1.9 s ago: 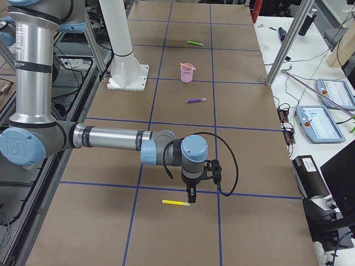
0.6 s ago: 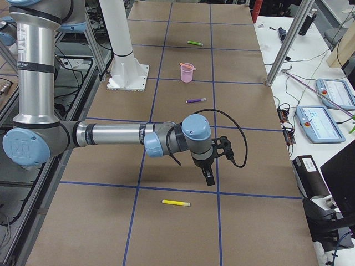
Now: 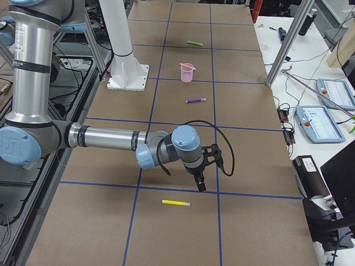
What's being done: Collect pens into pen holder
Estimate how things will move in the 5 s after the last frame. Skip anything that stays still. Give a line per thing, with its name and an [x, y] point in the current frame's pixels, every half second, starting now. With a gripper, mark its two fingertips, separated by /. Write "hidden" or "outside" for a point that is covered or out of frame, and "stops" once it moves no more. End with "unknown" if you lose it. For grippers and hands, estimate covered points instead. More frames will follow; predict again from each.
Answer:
yellow pen: [176, 203] [176, 203] [176, 203] [176, 203] [175, 204] [175, 204] [177, 202] [194, 167] [211, 130] [205, 106] [199, 81]
robot's right gripper: [198, 169]/[203, 187] [190, 181]/[191, 200] [184, 192]/[183, 209] [183, 196]/[182, 207] [182, 200]/[181, 209] [182, 202]/[181, 209] [182, 201]/[182, 205] [204, 167]/[204, 171] [216, 120]/[217, 122] [212, 85]/[214, 87] [200, 65]/[201, 66]

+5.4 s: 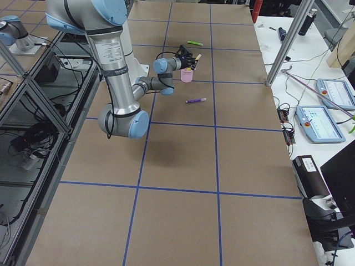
yellow pen: [194, 63] [192, 66] [190, 70] hidden hidden hidden hidden [189, 71] stops
robot's left gripper: outside/[204, 0] outside/[204, 1] outside/[204, 1] outside/[204, 2] [207, 6]/[202, 9] [203, 17]/[199, 20] [200, 31]/[196, 35] [201, 38]/[197, 42] [201, 42]/[198, 45] stops
robot's right gripper: [195, 58]/[197, 60] [193, 56]/[194, 57] [192, 56]/[195, 59] [191, 50]/[198, 58] [198, 50]/[203, 60] [213, 67]/[216, 79] [216, 87]/[220, 100] [215, 98]/[221, 111] [215, 101]/[221, 114] stops

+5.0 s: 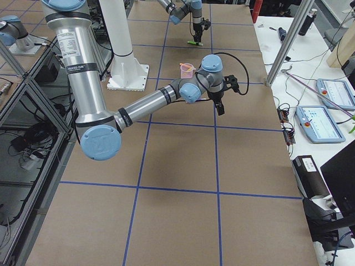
green pen: [195, 43] [195, 43] [195, 43] [198, 43] [201, 44] [200, 47] [194, 56] [189, 64] [187, 69] [186, 72] [186, 72]
robot's left gripper: [199, 43]/[197, 46] [199, 43]/[197, 46] [198, 44]/[197, 46] [200, 45]/[199, 46] [206, 44]/[205, 44] [203, 47]/[201, 47] [194, 58]/[192, 58] [195, 61]/[192, 62] [198, 59]/[189, 60] [202, 53]/[192, 56] [198, 43]/[191, 47]
robot's right gripper: [215, 101]/[220, 114] [215, 102]/[220, 115] [215, 102]/[220, 115] [215, 102]/[220, 115] [215, 102]/[220, 115] [215, 102]/[221, 115] [216, 102]/[221, 115] [216, 102]/[221, 115] [216, 101]/[221, 114] [216, 100]/[220, 113] [212, 97]/[215, 110]

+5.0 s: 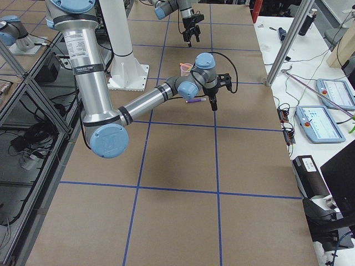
purple pen: [196, 100] [196, 100] [196, 100] [196, 100] [196, 100] [196, 100] [196, 98] [200, 87] [203, 76] [202, 68] [198, 64]
reacher stick with green handle: [323, 96] [323, 96] [323, 96] [323, 96] [323, 96] [323, 96] [323, 91] [321, 68] [320, 45] [313, 30] [297, 25]
robot's right gripper: [212, 97]/[215, 110] [205, 91]/[207, 102] [197, 87]/[200, 98] [198, 93]/[202, 103] [199, 97]/[202, 104] [199, 98]/[201, 103] [200, 99]/[201, 102] [200, 96]/[200, 98] [206, 81]/[207, 83] [207, 61]/[207, 63] [200, 56]/[200, 58]

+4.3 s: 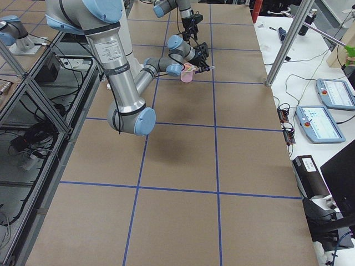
purple pen: [205, 70] [200, 66] [195, 62] [192, 62] [190, 67] [188, 72] [187, 73] [187, 73] hidden hidden hidden
red bottle: [257, 10] [256, 10] [256, 10] [263, 15] [278, 26] [293, 36] [321, 56] [349, 75] hidden hidden hidden
reacher stick with green handle: [319, 32] [304, 27] [289, 22] [292, 25] [311, 37] [330, 49] hidden hidden hidden [328, 96] [328, 99]
robot's left gripper: [196, 41]/[189, 46] [198, 41]/[190, 46] [199, 40]/[192, 46] [199, 40]/[192, 46] [199, 40]/[192, 46] [199, 41]/[192, 47] [199, 46]/[193, 52] [199, 55]/[194, 61] [193, 62]/[190, 65] [192, 64]/[188, 68] [192, 67]/[189, 69]
robot's right gripper: [209, 69]/[209, 71] [203, 57]/[203, 59] [197, 57]/[197, 59] [197, 59]/[197, 61] [196, 57]/[196, 62] [198, 52]/[199, 63] [209, 64]/[210, 74] [217, 75]/[219, 86] [218, 81]/[222, 92] stops

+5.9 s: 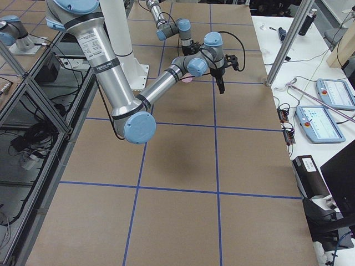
orange pen: hidden hidden hidden [193, 54] hidden hidden hidden hidden hidden hidden [186, 71]
robot's left gripper: [191, 67]/[189, 69] [193, 65]/[192, 66] [197, 55]/[195, 55] [196, 55]/[194, 55] [197, 55]/[195, 55] [197, 59]/[194, 59] [198, 59]/[190, 58] [202, 58]/[192, 57] [210, 38]/[203, 40] [211, 14]/[204, 18] outside
robot's right gripper: [218, 82]/[222, 93] [218, 82]/[222, 93] [218, 82]/[222, 93] [219, 82]/[222, 93] [219, 82]/[223, 93] [219, 82]/[223, 93] [219, 82]/[223, 93] [221, 83]/[225, 95] [220, 104]/[226, 116] [209, 141]/[216, 156] [181, 171]/[185, 190]

